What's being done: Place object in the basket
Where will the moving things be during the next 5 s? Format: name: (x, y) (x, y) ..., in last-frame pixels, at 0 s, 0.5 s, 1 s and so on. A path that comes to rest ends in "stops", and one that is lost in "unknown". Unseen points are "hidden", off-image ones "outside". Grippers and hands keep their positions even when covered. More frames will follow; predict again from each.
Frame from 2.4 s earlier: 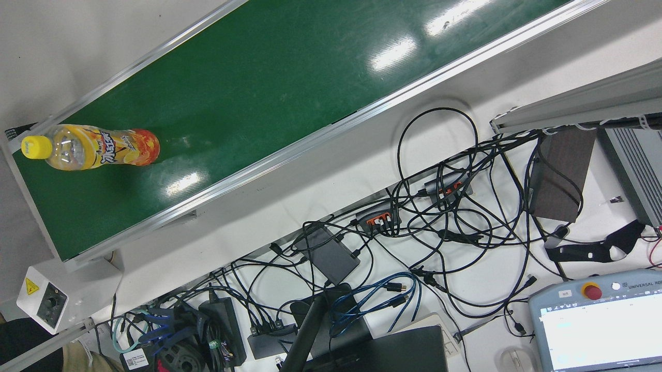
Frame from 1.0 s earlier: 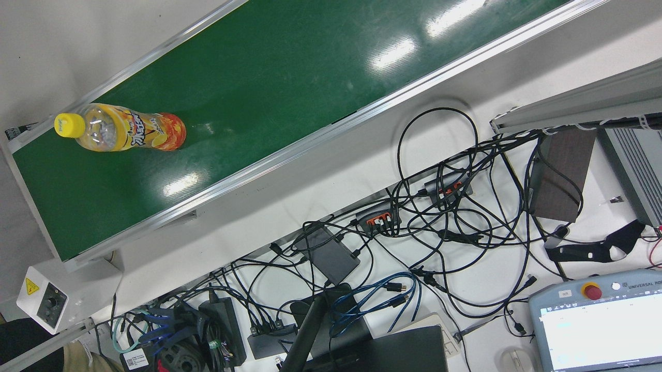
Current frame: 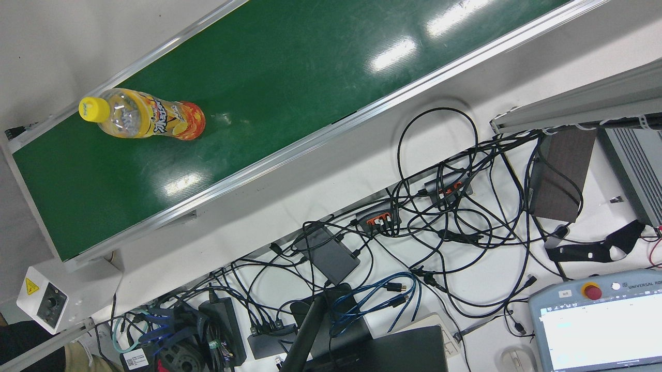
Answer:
orange drink bottle with yellow cap: (145, 115) (156, 108) (167, 101) (179, 94) (190, 87) (201, 80) (213, 72) (227, 65) (240, 58) (253, 50) (267, 42)

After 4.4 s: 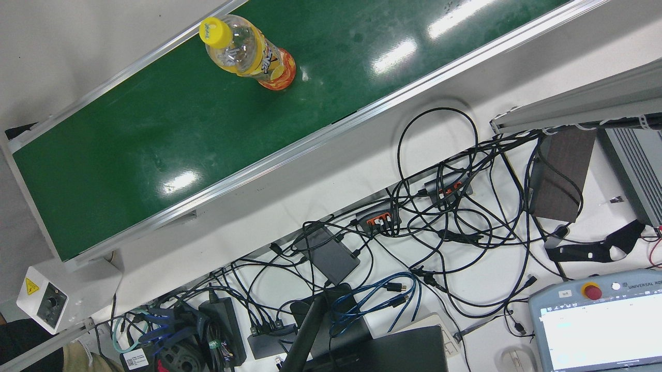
orange drink bottle with yellow cap: (249, 53) (263, 45) (277, 37) (292, 28) (306, 21) (319, 13) (332, 6) (346, 4) (361, 3) (375, 2) (390, 2)

